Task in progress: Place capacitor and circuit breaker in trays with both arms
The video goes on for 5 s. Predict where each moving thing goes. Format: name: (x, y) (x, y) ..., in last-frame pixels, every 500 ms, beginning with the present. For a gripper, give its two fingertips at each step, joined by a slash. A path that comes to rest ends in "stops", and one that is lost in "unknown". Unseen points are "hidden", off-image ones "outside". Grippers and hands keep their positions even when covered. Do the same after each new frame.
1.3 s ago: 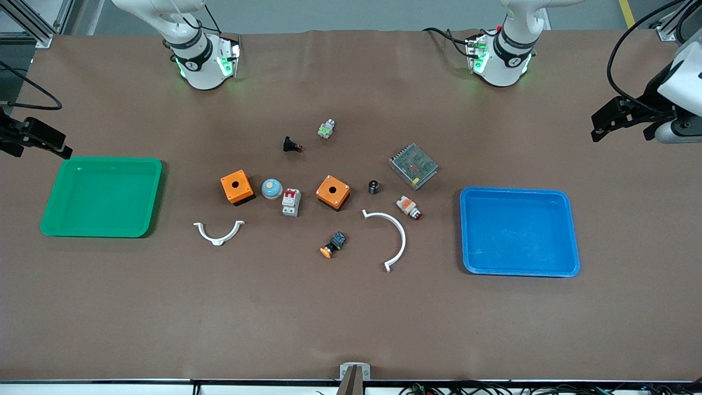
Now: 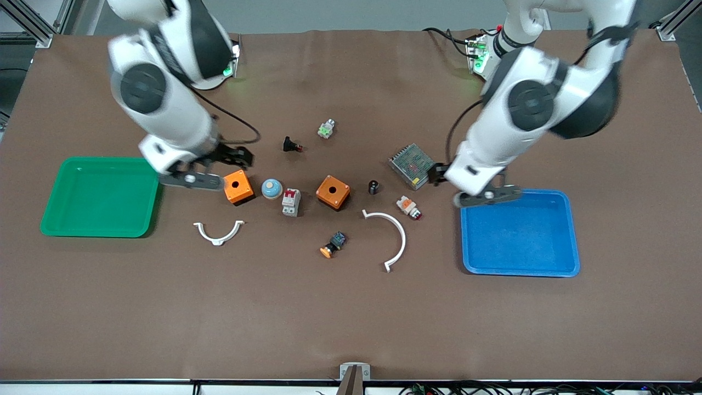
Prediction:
white and red circuit breaker: (291, 202) (291, 202) (291, 202) (291, 202) (275, 191) (231, 173) (171, 182) (110, 191) (104, 197) (111, 199) (112, 200)
small black cylindrical capacitor: (373, 187) hidden hidden hidden hidden (482, 222) (502, 222) (522, 222) (528, 222) stops
robot's left gripper: (434, 183)/(470, 178) (369, 193)/(396, 184) (368, 193)/(387, 185) (368, 188)/(380, 184) (391, 208)/(401, 204) (496, 228)/(507, 223) (531, 222)/(541, 219) (520, 223)/(533, 220) (534, 231)/(563, 224) (597, 225)/(635, 216) (634, 180)/(683, 174)
robot's right gripper: (209, 163)/(246, 167) (253, 199)/(285, 201) (270, 204)/(299, 207) (278, 203)/(297, 204) (282, 200)/(295, 201) (201, 168)/(217, 169) (86, 174)/(101, 175) (78, 191)/(92, 191) (93, 198)/(105, 198) (101, 201)/(113, 201) (83, 199)/(111, 199)

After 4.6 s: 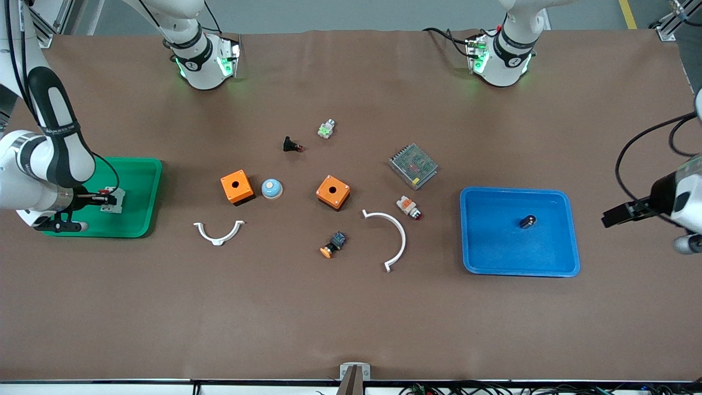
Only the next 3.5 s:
robot's left gripper: (608, 222)/(648, 212) (634, 169)/(685, 165) (609, 135)/(659, 134) (612, 126)/(660, 123) (598, 126)/(646, 125) stops
robot's right gripper: (101, 201)/(113, 201) (78, 196)/(109, 197) (87, 174)/(123, 177) (65, 154)/(104, 158) (24, 155)/(70, 159) (27, 160)/(72, 164) stops

